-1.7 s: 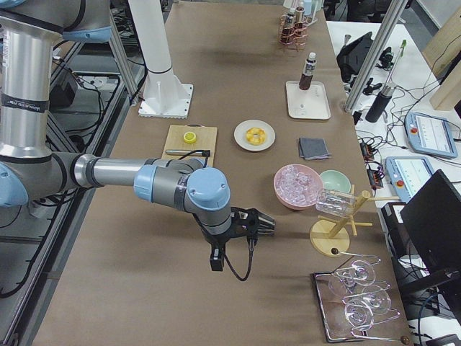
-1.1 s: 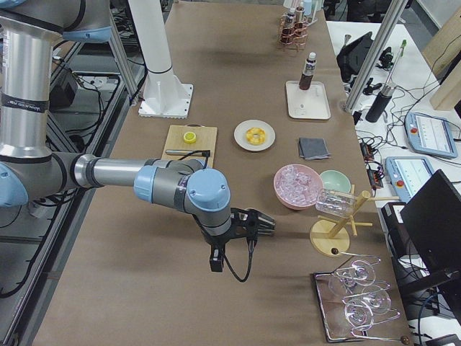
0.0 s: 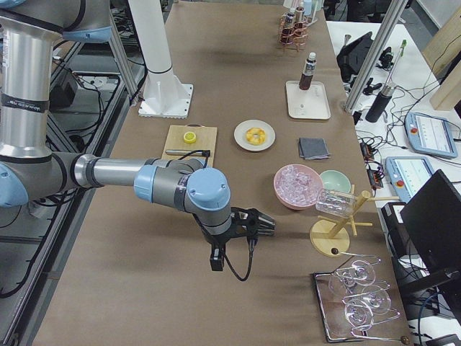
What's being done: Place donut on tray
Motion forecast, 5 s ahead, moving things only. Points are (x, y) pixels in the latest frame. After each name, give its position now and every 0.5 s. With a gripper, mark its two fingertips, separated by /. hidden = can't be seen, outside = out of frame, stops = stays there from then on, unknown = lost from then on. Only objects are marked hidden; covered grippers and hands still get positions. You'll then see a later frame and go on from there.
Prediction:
black gripper: (217, 271)/(218, 267) (226, 251)/(226, 247) (235, 232)/(235, 227) (243, 212)/(244, 208) (248, 197)/(249, 193) (254, 183)/(254, 178) (258, 169)/(259, 165) (258, 162)/(259, 157) (259, 155)/(259, 150) (257, 155)/(257, 150) (255, 156)/(255, 149)

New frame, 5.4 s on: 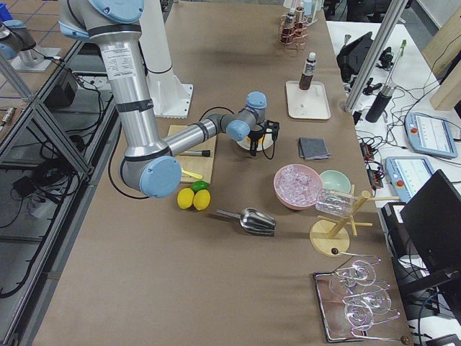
white plate with yellow donut: (254, 136) (255, 135) (256, 135) (263, 130) (275, 120) (291, 110) (307, 99) stops
black gripper: (253, 156)/(254, 149) (253, 154)/(254, 148) (254, 151)/(255, 146) (260, 145)/(261, 140) (271, 135)/(272, 131) (287, 124)/(287, 120) (303, 112)/(303, 109) (306, 111)/(306, 108) stops

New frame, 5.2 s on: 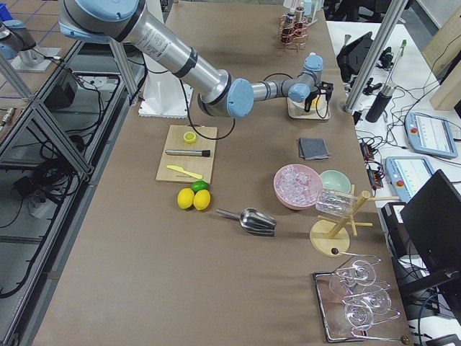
black gripper: (307, 112)/(307, 109) (307, 112)/(307, 108) (305, 113)/(305, 108) (304, 112)/(304, 107) (298, 121)/(298, 115) (278, 154)/(278, 148) (257, 187)/(257, 181) (245, 208)/(245, 201) (238, 221)/(238, 214) (231, 234)/(231, 228) (229, 239)/(229, 232)

